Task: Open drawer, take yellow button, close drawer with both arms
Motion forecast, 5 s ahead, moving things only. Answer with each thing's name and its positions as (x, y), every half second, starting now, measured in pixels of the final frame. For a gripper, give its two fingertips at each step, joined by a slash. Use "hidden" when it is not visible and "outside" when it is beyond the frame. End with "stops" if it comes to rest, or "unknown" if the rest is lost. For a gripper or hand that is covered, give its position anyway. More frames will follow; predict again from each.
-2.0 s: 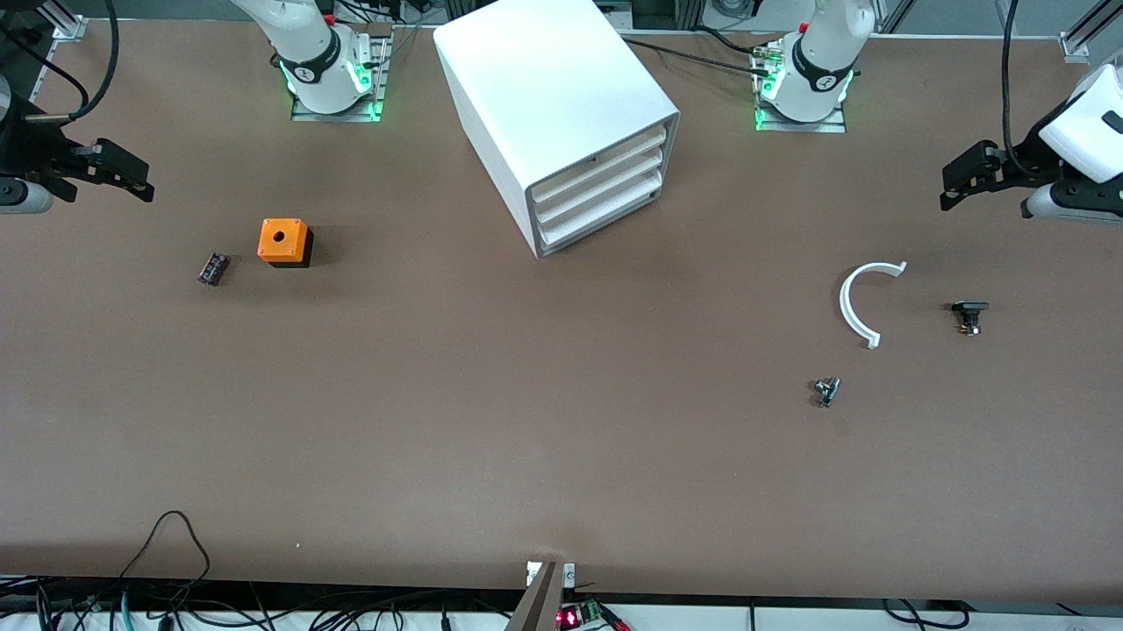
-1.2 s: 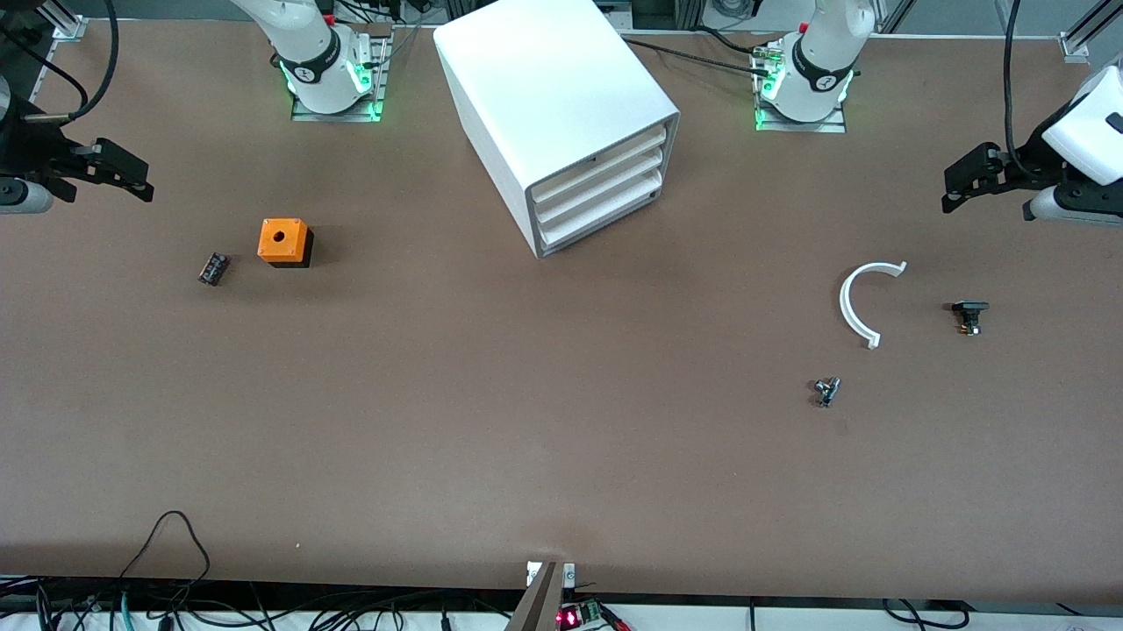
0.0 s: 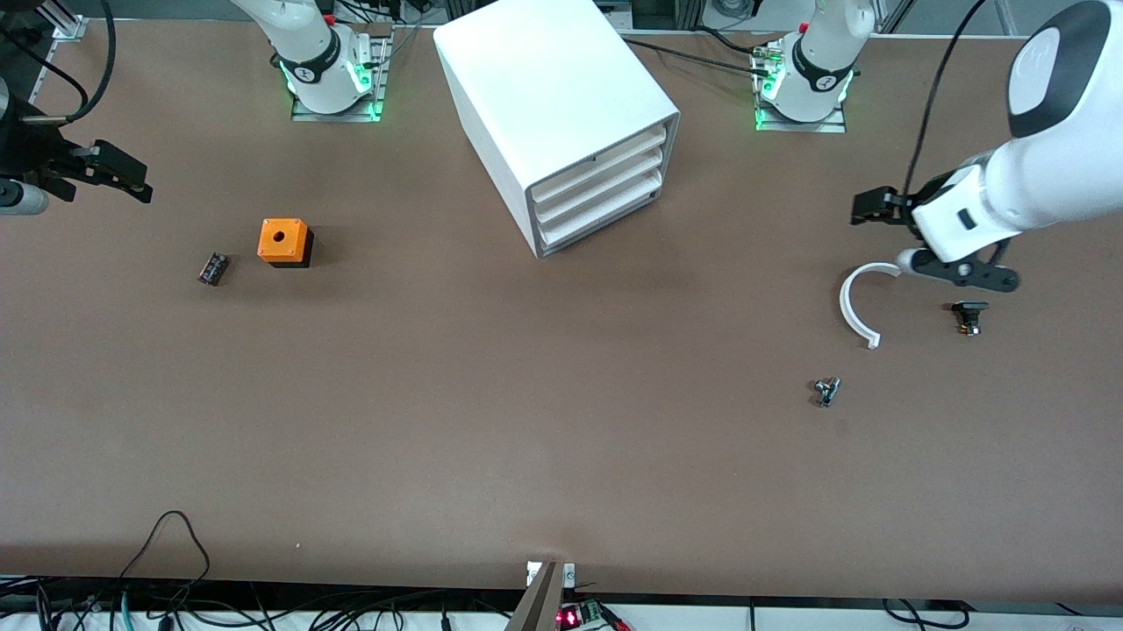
white drawer: (570, 110) (570, 110) (570, 110) (570, 110) (573, 116) (588, 143) (605, 172) (621, 200) (628, 212) stops
yellow push button with black and blue body: hidden hidden hidden hidden hidden (592, 176) (608, 203) (625, 231) (632, 242) stops
robot's left gripper: (850, 216)/(908, 230) (750, 186)/(785, 206) (661, 171)/(685, 193) (618, 157)/(642, 177) (614, 146)/(621, 153) (648, 201)/(655, 205) (673, 254)/(686, 262) (768, 282)/(807, 305) (895, 233)/(957, 260) (936, 207)/(1007, 220) (935, 209)/(1006, 220)
robot's right gripper: (75, 195)/(146, 197) (73, 194)/(144, 197) (71, 194)/(143, 196) (64, 186)/(136, 189) (61, 186)/(134, 188) (60, 187)/(133, 190) (70, 193)/(141, 196) (122, 212)/(189, 208) (261, 238)/(322, 218) (425, 246)/(474, 206) (564, 250)/(593, 197)

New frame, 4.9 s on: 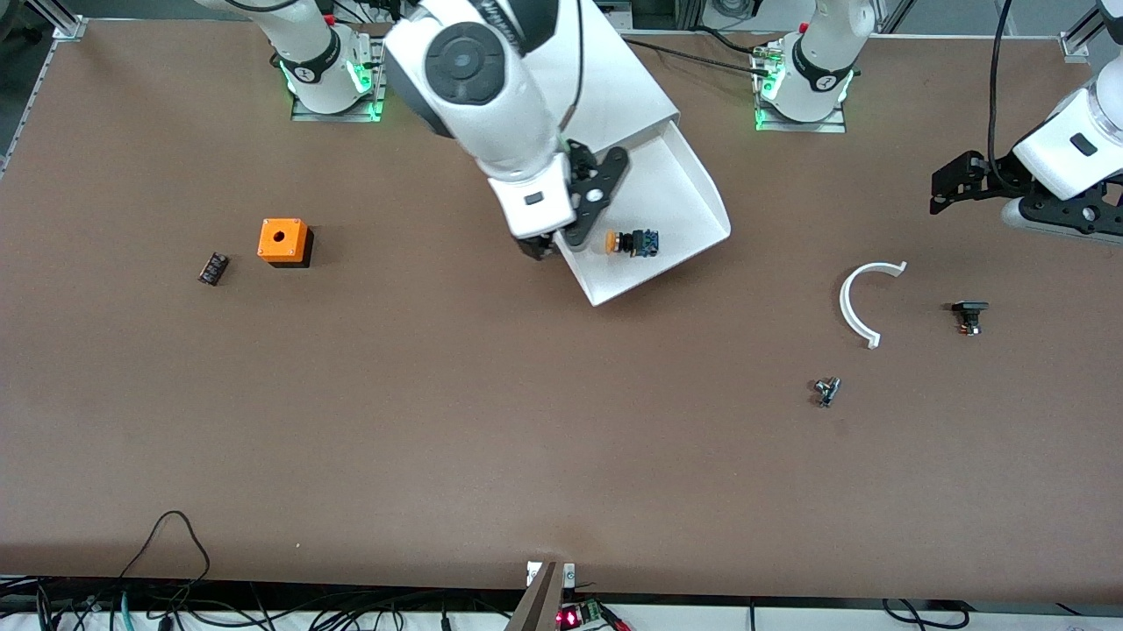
white drawer: (628, 212) (628, 212) (628, 212) (628, 212) (628, 212) (628, 212) (628, 212) (628, 212) (628, 212) (623, 204) (603, 170)
yellow push button with black and blue body: (632, 242) (632, 242) (632, 242) (632, 242) (632, 242) (625, 241) (610, 240) (593, 239) (458, 285) (371, 310) (301, 319)
robot's left gripper: (935, 209)/(1006, 221) (936, 209)/(1007, 220) (937, 209)/(1009, 220) (936, 210)/(1007, 222) (931, 216)/(1001, 227) (930, 217)/(999, 228) (926, 221)/(994, 233) (913, 231)/(977, 241) (795, 291)/(849, 284) (703, 270)/(751, 258) (662, 219)/(712, 212)
robot's right gripper: (551, 250)/(583, 197) (607, 262)/(618, 207) (624, 270)/(627, 217) (630, 265)/(631, 213) (628, 263)/(627, 214) (628, 250)/(627, 221) (631, 244)/(631, 223) (581, 260)/(586, 235) (426, 311)/(442, 287) (361, 309)/(382, 290) (280, 316)/(305, 309)

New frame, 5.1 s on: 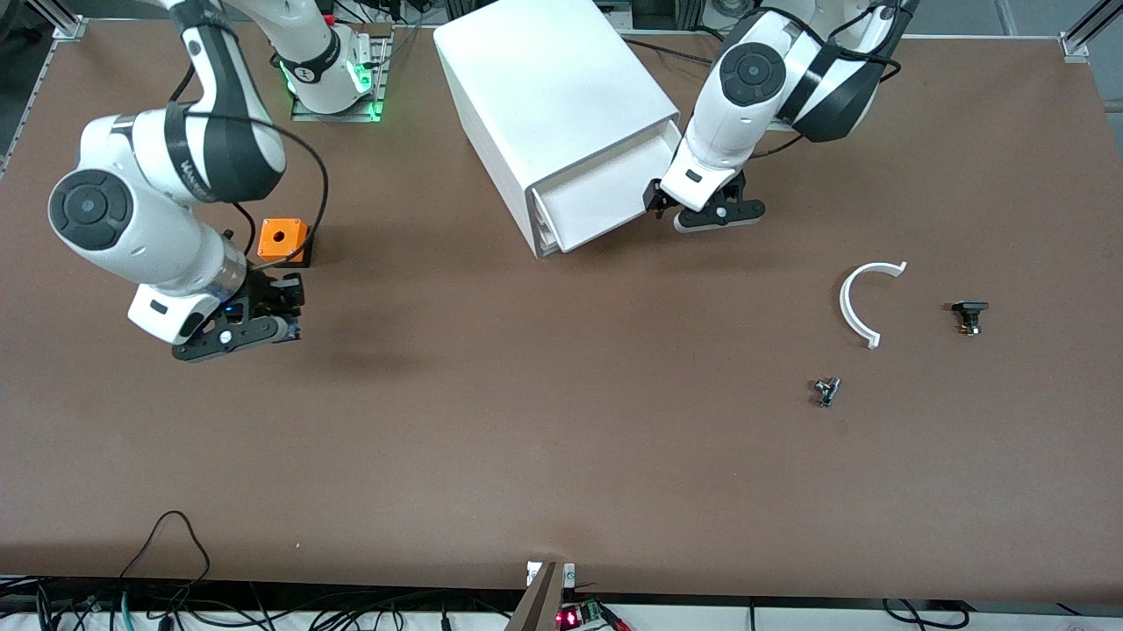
white drawer: (598, 161) (581, 130) (571, 111) stops
yellow push button with black and blue body: (286, 321) (262, 314) (238, 312) (250, 311) (261, 310) stops
robot's left gripper: (659, 214)/(709, 206) (630, 183)/(678, 177) (621, 172)/(669, 167) (645, 211)/(692, 201) (784, 257)/(838, 247) (911, 213)/(978, 208) (909, 206)/(977, 200) (912, 212)/(982, 207) (912, 215)/(982, 210) (910, 215)/(980, 212) (922, 215)/(994, 215)
robot's right gripper: (269, 317)/(294, 311) (249, 308)/(271, 306) (224, 311)/(245, 308) (234, 313)/(258, 310) (204, 305)/(256, 297) (149, 290)/(209, 282) (107, 254)/(176, 246) (62, 249)/(132, 249) (85, 237)/(155, 240) (82, 238)/(152, 239) (49, 222)/(122, 227)

